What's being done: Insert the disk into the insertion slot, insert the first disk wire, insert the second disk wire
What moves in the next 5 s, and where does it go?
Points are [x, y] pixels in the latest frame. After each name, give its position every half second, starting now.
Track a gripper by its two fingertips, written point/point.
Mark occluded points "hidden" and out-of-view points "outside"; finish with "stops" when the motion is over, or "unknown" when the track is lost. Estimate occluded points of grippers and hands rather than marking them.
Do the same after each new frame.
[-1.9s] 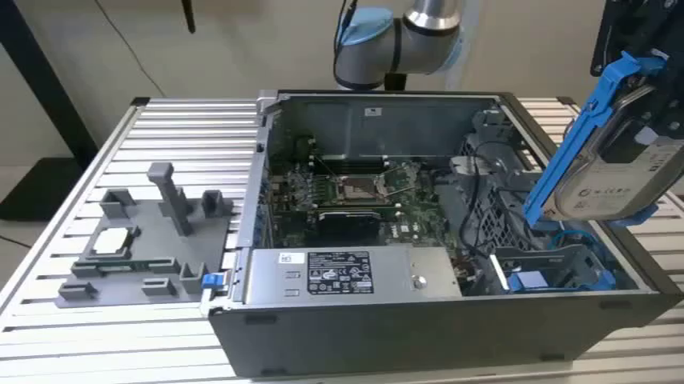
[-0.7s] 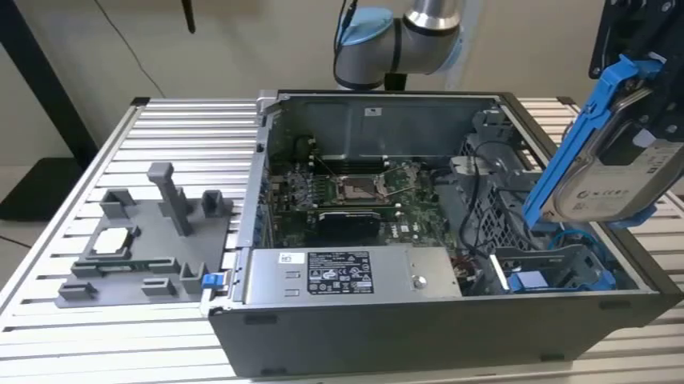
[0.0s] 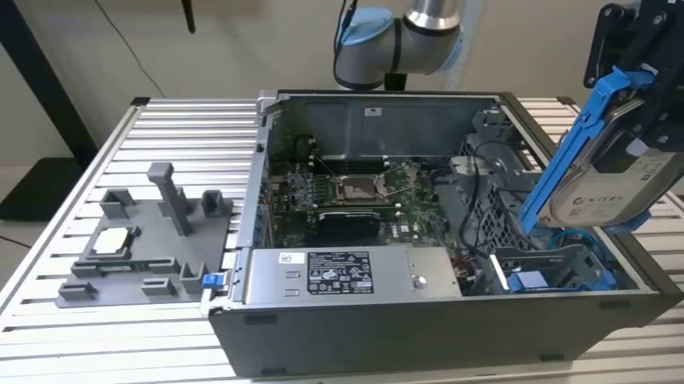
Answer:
hard disk in blue caddy: [613, 158] [610, 164] [607, 170] [603, 173] [602, 175] [599, 178] [597, 182] [592, 187] [589, 188] [586, 192] [582, 197]
gripper: [598, 160]/[598, 160] [594, 165]/[594, 165] [590, 170]/[590, 170] [587, 174]/[587, 174] [587, 176]/[587, 176] [585, 177]/[585, 177] [582, 182]/[582, 182] [578, 187]/[578, 187] [574, 187]/[574, 187] [571, 190]/[571, 190] [567, 196]/[567, 196]

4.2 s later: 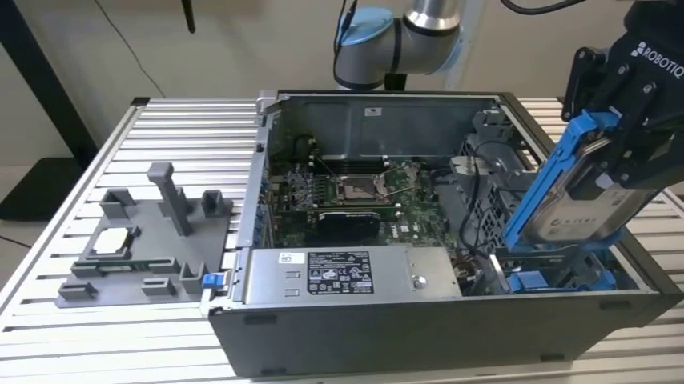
hard disk in blue caddy: [588, 189] [584, 194] [581, 199] [577, 204] [573, 209] [571, 212] [568, 217] [566, 222] [562, 227] [560, 230] [559, 232]
gripper: [573, 188]/[573, 188] [569, 192]/[569, 192] [567, 199]/[567, 199] [563, 206]/[563, 206] [561, 209]/[561, 209] [562, 210]/[562, 210] [562, 214]/[562, 214] [558, 219]/[558, 219] [554, 225]/[554, 225] stops

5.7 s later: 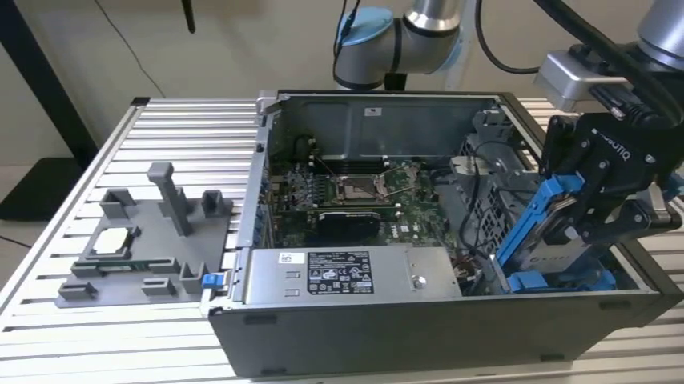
hard disk in blue caddy: [556, 237] [549, 249] [542, 261] [535, 273] [531, 281] stops
gripper: [548, 233]/[548, 233] [545, 237]/[545, 237] [544, 239]/[544, 239] [531, 199]/[574, 268] [532, 197]/[576, 266] [534, 191]/[578, 259] [532, 183]/[574, 250] [530, 173]/[568, 240] [530, 166]/[567, 234] stops

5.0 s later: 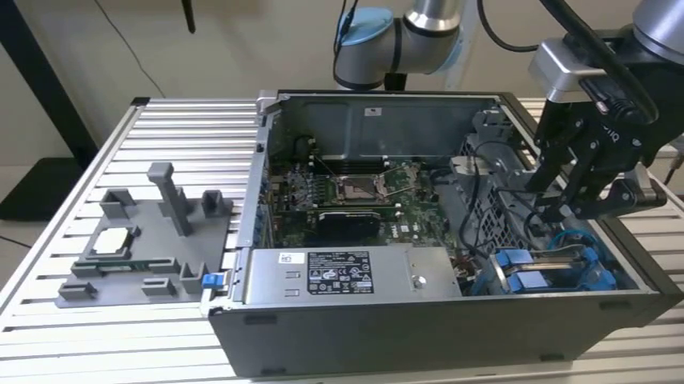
gripper: [531, 166]/[568, 233] [534, 164]/[572, 231] [536, 161]/[575, 226] [535, 157]/[573, 221] [536, 159]/[573, 222] [534, 160]/[572, 224] [533, 161]/[570, 225] [533, 162]/[570, 226] [533, 161]/[570, 226] [545, 199]/[545, 199] [545, 199]/[545, 199]

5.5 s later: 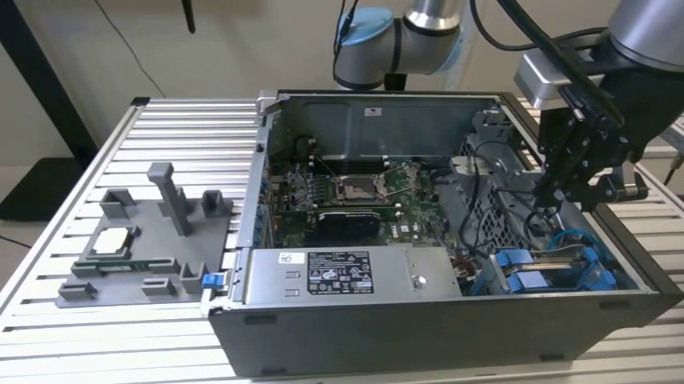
gripper: [545, 199]/[545, 199] [546, 200]/[546, 200] [546, 200]/[546, 200] [545, 201]/[545, 201] [544, 202]/[544, 202] [546, 204]/[546, 204] [551, 207]/[551, 207] [553, 210]/[553, 210] [555, 213]/[555, 213] [558, 216]/[558, 216] [561, 221]/[561, 221]

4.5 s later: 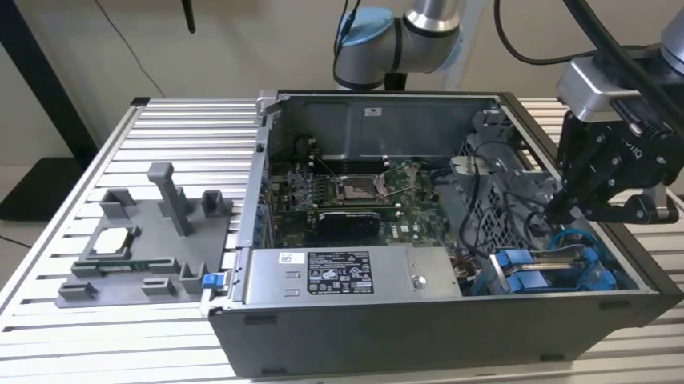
gripper: [558, 216]/[558, 216] [561, 221]/[561, 221] [564, 224]/[564, 224] [565, 229]/[565, 229] [566, 232]/[566, 232] [566, 234]/[566, 234] [566, 234]/[566, 234] stops

